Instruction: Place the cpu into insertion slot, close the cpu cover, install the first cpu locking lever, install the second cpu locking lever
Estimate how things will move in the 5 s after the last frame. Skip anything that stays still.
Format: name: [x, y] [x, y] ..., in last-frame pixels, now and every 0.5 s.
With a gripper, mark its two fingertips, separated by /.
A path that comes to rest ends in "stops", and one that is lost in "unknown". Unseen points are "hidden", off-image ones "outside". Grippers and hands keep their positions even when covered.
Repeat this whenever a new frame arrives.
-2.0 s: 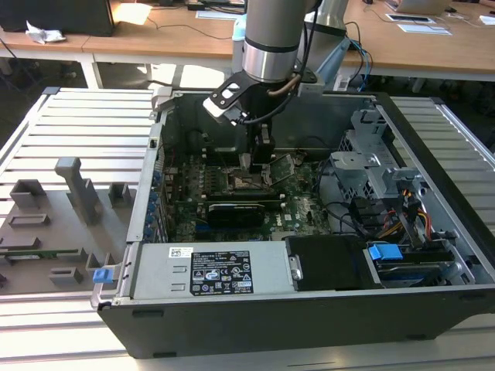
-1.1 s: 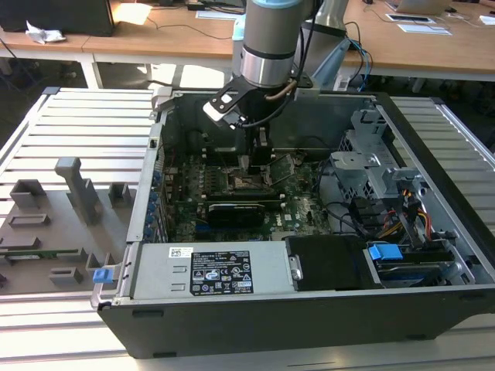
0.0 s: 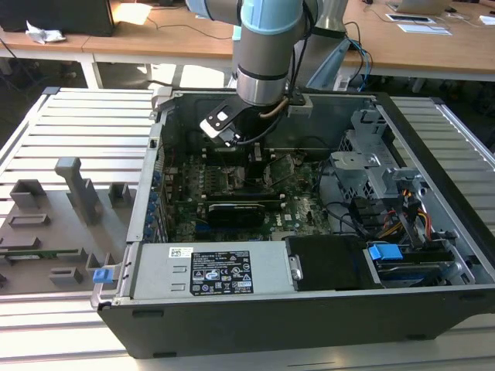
gripper: [250, 185]/[247, 169] [248, 187]/[247, 171] [248, 187]/[247, 172] [248, 188]/[247, 172] [249, 188]/[247, 172] [248, 188]/[247, 173] [249, 189]/[247, 171] [249, 187]/[247, 167] [247, 183]/[245, 172] [242, 179]/[242, 178] [242, 179]/[242, 179]

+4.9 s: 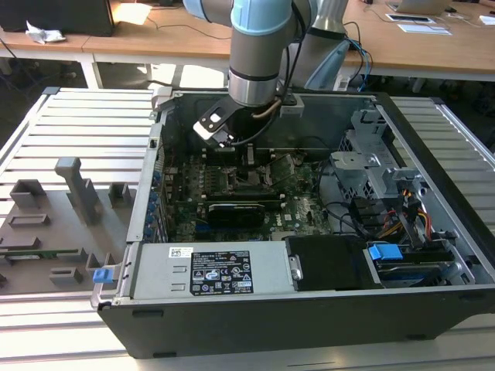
gripper: [242, 179]/[242, 179] [245, 180]/[245, 180] [255, 180]/[255, 179] [256, 174]/[256, 174] [256, 169]/[256, 168] [257, 162]/[257, 162] [258, 158]/[257, 158] [258, 152]/[258, 152] stops

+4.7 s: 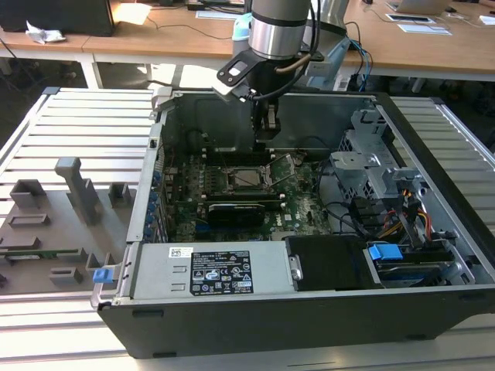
gripper: [258, 151]/[258, 151] [259, 151]/[259, 150] [264, 151]/[264, 150] [274, 151]/[274, 151] [284, 151]/[284, 151] [298, 151]/[298, 151] [304, 151]/[304, 151] [305, 153]/[305, 153] stops

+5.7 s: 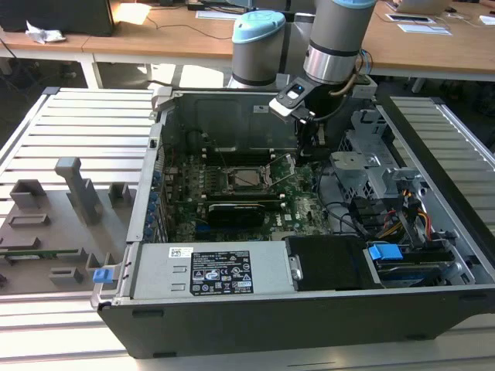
metal CPU socket cover: [281, 169] [277, 168] [274, 167] [271, 166] [270, 166] [268, 166] [267, 165] [266, 165] [265, 165] [262, 168] [255, 173]
gripper: [300, 163]/[300, 163] [293, 163]/[293, 163] [288, 163]/[288, 163] [285, 163]/[285, 163] [283, 163]/[283, 163] [281, 163]/[281, 163] [279, 163]/[279, 163] [277, 163]/[277, 163] [275, 163]/[275, 163] [273, 163]/[273, 163] [271, 163]/[271, 163]

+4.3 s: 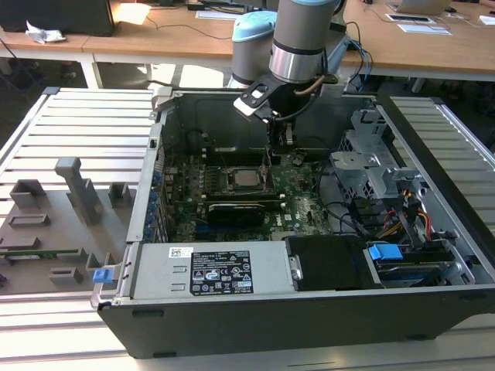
metal CPU socket cover: [265, 165] [258, 171] [251, 176] stops
gripper: [274, 163]/[274, 163] [271, 163]/[271, 163] [269, 163]/[269, 163] [264, 163]/[264, 163] [261, 163]/[261, 163] [258, 164]/[258, 164] [252, 166]/[252, 166] [241, 170]/[241, 170] [232, 174]/[232, 174] stops

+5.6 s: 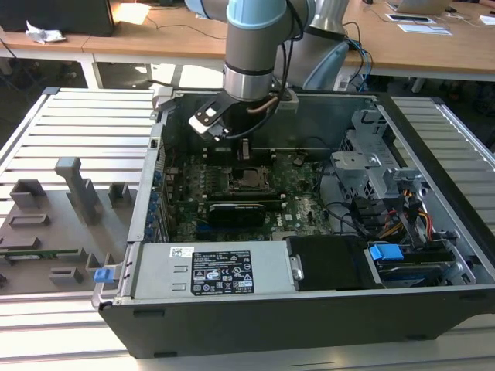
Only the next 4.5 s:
gripper: [237, 176]/[237, 176] [239, 172]/[239, 172] [246, 173]/[246, 173] [248, 181]/[248, 180] [248, 179]/[248, 179] [249, 170]/[249, 170] [250, 161]/[250, 161] stops

